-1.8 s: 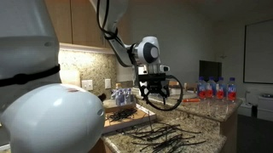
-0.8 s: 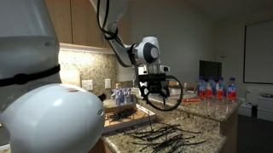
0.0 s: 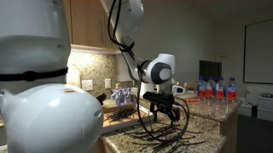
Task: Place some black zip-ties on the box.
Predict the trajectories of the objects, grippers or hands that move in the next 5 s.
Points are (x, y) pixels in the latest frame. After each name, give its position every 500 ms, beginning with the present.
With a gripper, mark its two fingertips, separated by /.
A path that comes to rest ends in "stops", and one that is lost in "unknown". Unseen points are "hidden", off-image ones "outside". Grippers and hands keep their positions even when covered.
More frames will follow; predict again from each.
gripper: (171, 127)/(156, 121) (179, 137)/(165, 129) (178, 146)/(164, 137) (174, 143)/(163, 136) (171, 144)/(166, 141) (169, 144)/(168, 143) (169, 131)/(167, 131) (165, 125)/(164, 125) (166, 114)/(165, 114) (162, 103)/(161, 103) (160, 106)/(156, 106)

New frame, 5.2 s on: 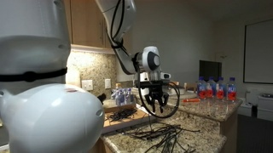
gripper: (162, 112)/(155, 112) (170, 129)/(157, 125) (179, 139)/(164, 133) (176, 142)/(163, 134) (173, 140)/(161, 133) (166, 144)/(160, 140) (169, 140)/(164, 139) (172, 138)/(160, 137) (173, 141)/(158, 138) (173, 145)/(163, 142) (169, 145)/(166, 144)

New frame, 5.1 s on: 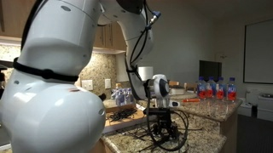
gripper: (168, 145)/(166, 144) (166, 142)/(166, 142) (163, 125)/(163, 125) (162, 119)/(162, 119) (164, 120)/(160, 120) (169, 124)/(158, 123) (170, 134)/(156, 130) (168, 140)/(155, 135) (168, 139)/(155, 134) (168, 137)/(155, 133) (164, 137)/(157, 134)

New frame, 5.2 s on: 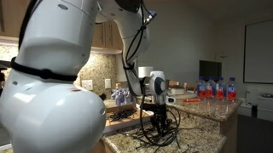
gripper: (164, 136)/(160, 135) (162, 135)/(160, 135) (161, 131)/(160, 130) (160, 114)/(159, 113) (149, 100)/(148, 100) (134, 97)/(133, 97) (128, 98)/(124, 97) (134, 96)/(125, 95) (145, 105)/(135, 102) (152, 113)/(142, 108) (153, 113)/(143, 108)

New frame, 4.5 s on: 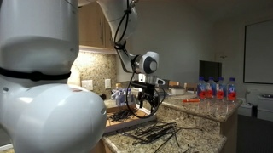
small bunch of black zip-ties: (158, 132) (158, 132) (158, 132) (158, 132) (158, 132) (157, 132) (157, 132) (157, 131) (160, 126) (158, 111) (151, 97)
gripper: (152, 113)/(141, 108) (153, 113)/(143, 108) (163, 121)/(152, 116) (166, 131)/(155, 126) (169, 136)/(159, 130) (166, 135)/(159, 131) (161, 132)/(159, 131) (161, 132)/(160, 132) (165, 125)/(164, 125) (165, 109)/(164, 109) (163, 90)/(162, 90)

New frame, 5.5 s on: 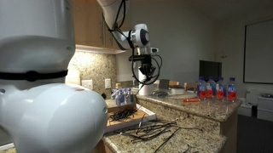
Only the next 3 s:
small bunch of black zip-ties: (144, 84) (128, 89) (121, 99) (121, 107) (122, 113) stops
gripper: (149, 81)/(148, 81) (132, 85)/(131, 85) (123, 97)/(122, 97) (126, 108)/(123, 107) (130, 107)/(123, 105) (138, 102)/(128, 100) (148, 110)/(137, 107)

